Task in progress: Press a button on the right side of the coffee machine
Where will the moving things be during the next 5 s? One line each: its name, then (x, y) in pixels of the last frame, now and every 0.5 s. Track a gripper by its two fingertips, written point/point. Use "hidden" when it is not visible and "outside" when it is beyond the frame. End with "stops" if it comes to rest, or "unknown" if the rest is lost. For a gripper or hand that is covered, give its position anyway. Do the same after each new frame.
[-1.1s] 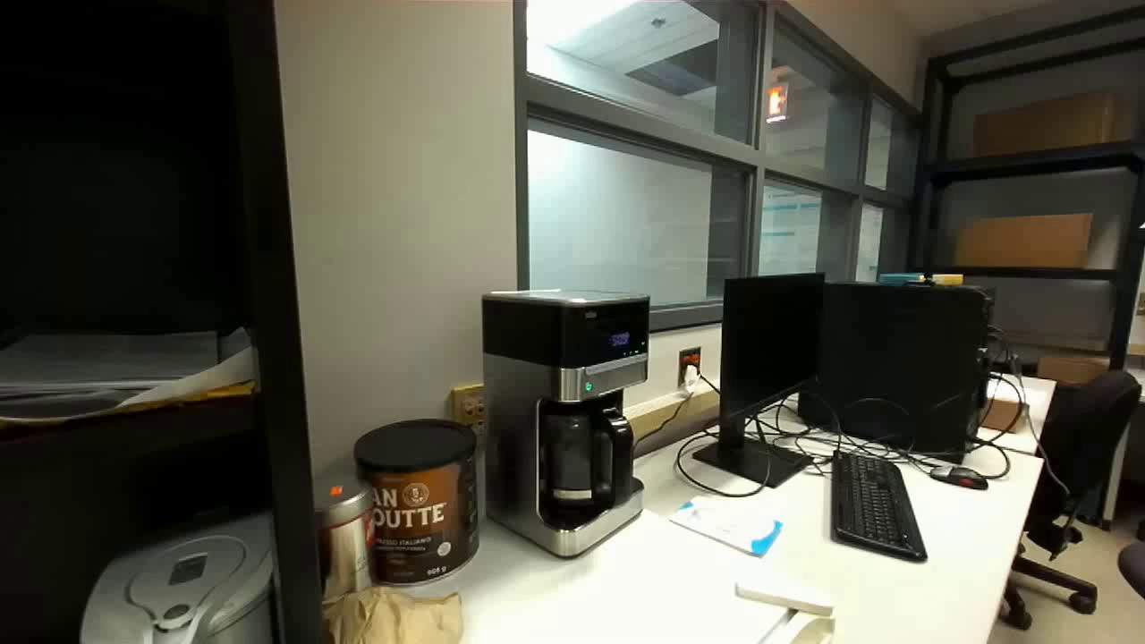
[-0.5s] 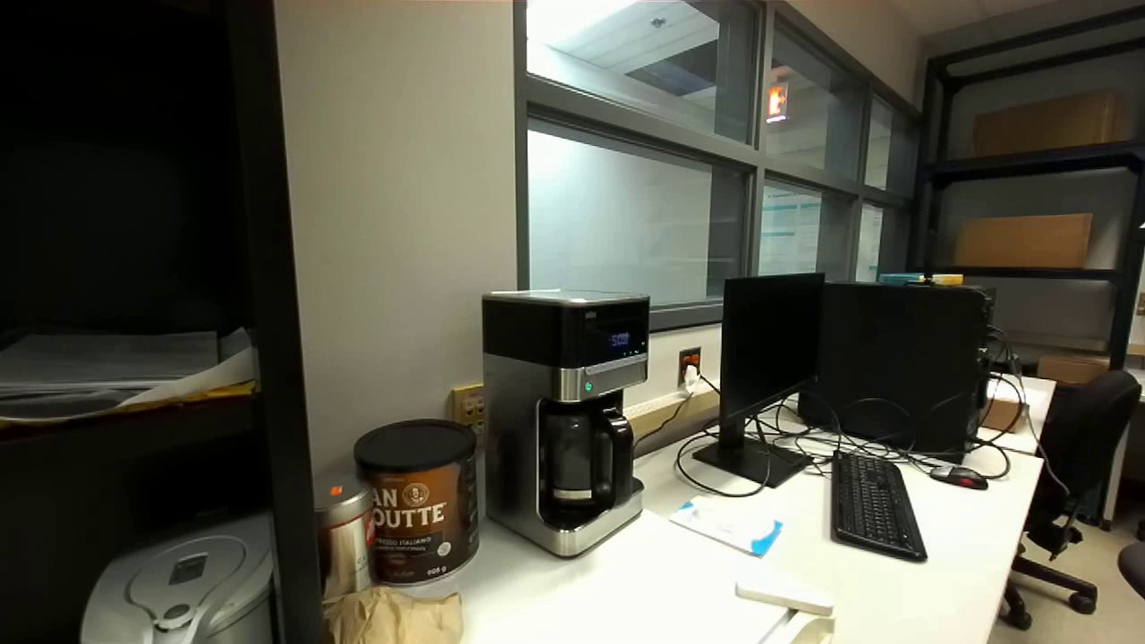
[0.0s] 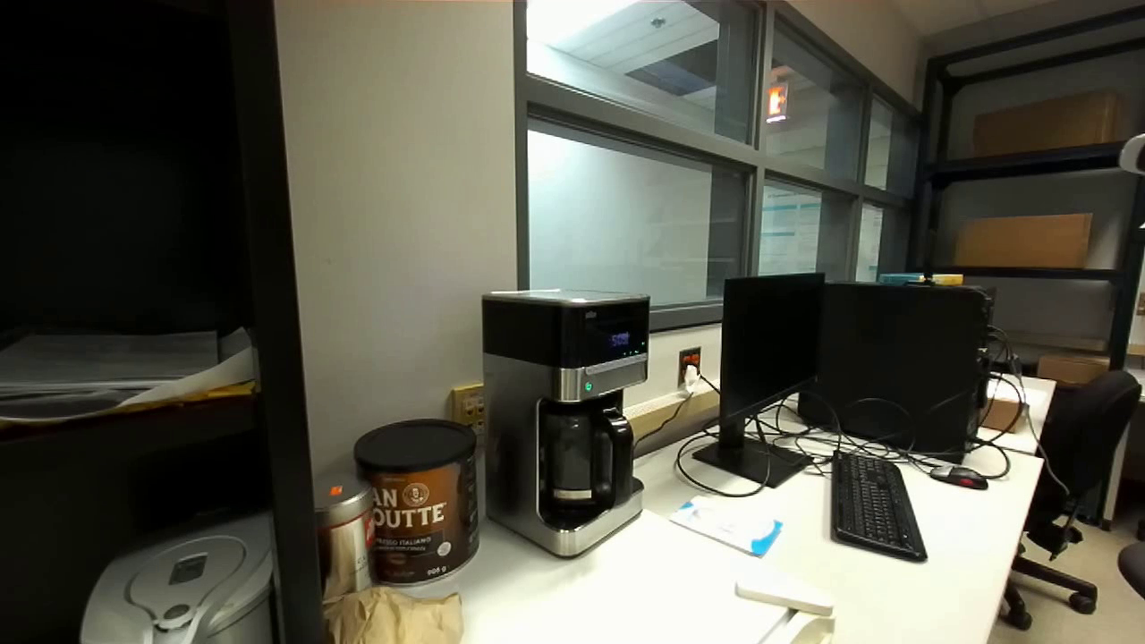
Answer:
gripper: outside (997, 331)/(1002, 387) (878, 325)/(879, 341) (807, 335)/(808, 336) (751, 337)/(751, 337) (710, 352)/(710, 352) (671, 358)/(671, 359) (649, 365)/(649, 366) (640, 363)/(640, 363) (639, 363)/(639, 364) (641, 372)/(640, 373)

